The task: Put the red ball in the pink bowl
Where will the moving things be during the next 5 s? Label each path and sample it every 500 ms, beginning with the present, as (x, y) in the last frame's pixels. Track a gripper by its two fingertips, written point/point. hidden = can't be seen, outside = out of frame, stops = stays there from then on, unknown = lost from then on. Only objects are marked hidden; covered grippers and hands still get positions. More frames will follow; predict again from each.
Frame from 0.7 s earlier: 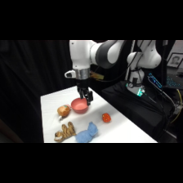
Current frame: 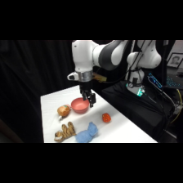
red spotted ball: (106, 118) (106, 118) (106, 118) (106, 118) (106, 118) (106, 118) (106, 118) (105, 118) (104, 116) (102, 111) (97, 105)
gripper: (85, 100)/(92, 107) (92, 104)/(100, 112) (96, 106)/(103, 114) (100, 108)/(108, 115) (103, 109)/(110, 117) (104, 113)/(111, 120) (104, 115)/(110, 122) (104, 118)/(106, 120) (103, 115)/(104, 116) (101, 110)/(102, 111) (97, 105)/(98, 106)

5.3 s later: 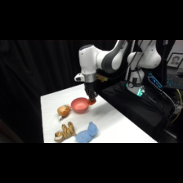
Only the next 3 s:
red spotted ball: (92, 101) (84, 95) (78, 95) (77, 98) (77, 101) (77, 103) (77, 105)
gripper: (91, 101)/(92, 102) (84, 95)/(84, 95) (78, 95)/(79, 95) (77, 98)/(77, 98) (78, 101)/(78, 101) (76, 99)/(79, 103) (75, 95)/(78, 99)

